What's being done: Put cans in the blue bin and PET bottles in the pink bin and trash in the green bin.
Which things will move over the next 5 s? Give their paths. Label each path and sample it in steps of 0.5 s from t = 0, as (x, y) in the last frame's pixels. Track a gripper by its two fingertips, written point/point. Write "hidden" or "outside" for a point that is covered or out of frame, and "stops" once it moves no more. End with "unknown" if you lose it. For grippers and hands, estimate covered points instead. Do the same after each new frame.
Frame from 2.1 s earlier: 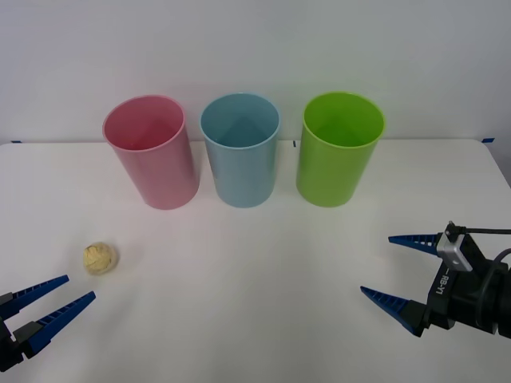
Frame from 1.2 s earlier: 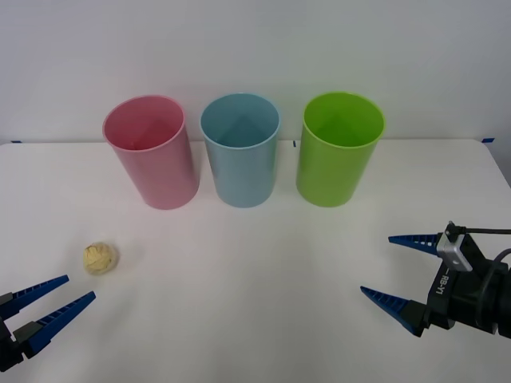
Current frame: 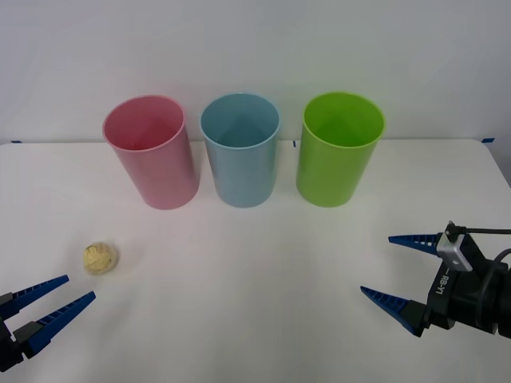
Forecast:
robot's left gripper: (91, 297)/(67, 280) (87, 295)/(62, 279) (90, 280)/(61, 271) (95, 255)/(62, 260) (103, 257)/(67, 259) (89, 260)/(51, 261) (102, 256)/(65, 255) (100, 267)/(63, 267) (106, 263)/(70, 262) (113, 262)/(78, 262) (119, 261)/(83, 262)

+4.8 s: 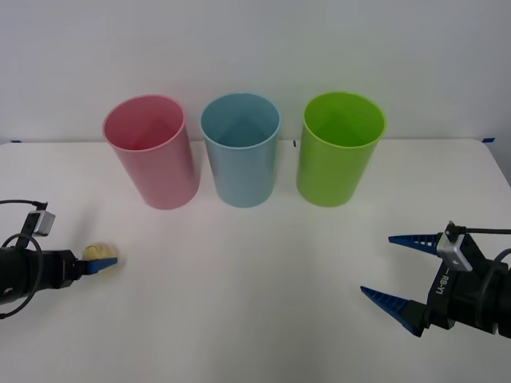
crumpled yellow wrapper ball: (100, 259) (100, 259) (101, 258) (102, 257) (103, 256) (100, 261) (101, 263) (109, 246) (98, 209) (129, 156) (193, 95)
robot's left gripper: (115, 261)/(79, 261) (122, 261)/(87, 261) (126, 261)/(92, 261) (112, 262)/(104, 261) (112, 261)/(110, 261) (111, 269)/(109, 268) (111, 272)/(109, 270) (125, 250)/(123, 247) (122, 214)/(121, 211) (114, 168)/(113, 164) (185, 95)/(183, 92)

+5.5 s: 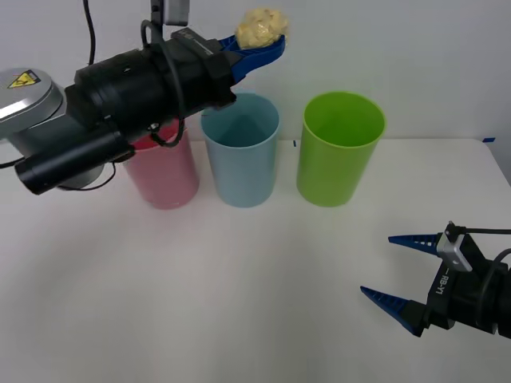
crumpled yellow wrapper ball: (262, 30) (289, 45) (316, 61) (337, 76) (336, 90) (341, 92) (344, 91) hidden hidden hidden hidden
robot's left gripper: (277, 39)/(274, 38) (349, 29)/(345, 28) (354, 56)/(350, 55) (344, 84)/(340, 82) (343, 99)/(340, 97) (347, 101)/(343, 99) (351, 98)/(345, 96) (370, 105)/(328, 89) (372, 104)/(326, 86) (393, 67)/(343, 56) outside

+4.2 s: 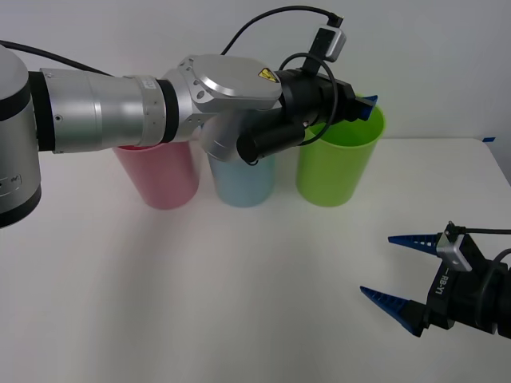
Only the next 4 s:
robot's left gripper: (376, 98)/(329, 80) (405, 38)/(352, 33) outside outside (227, 45)/(192, 18) (163, 139)/(135, 108) (154, 215)/(124, 183) (153, 261)/(120, 230) (143, 299)/(109, 266)

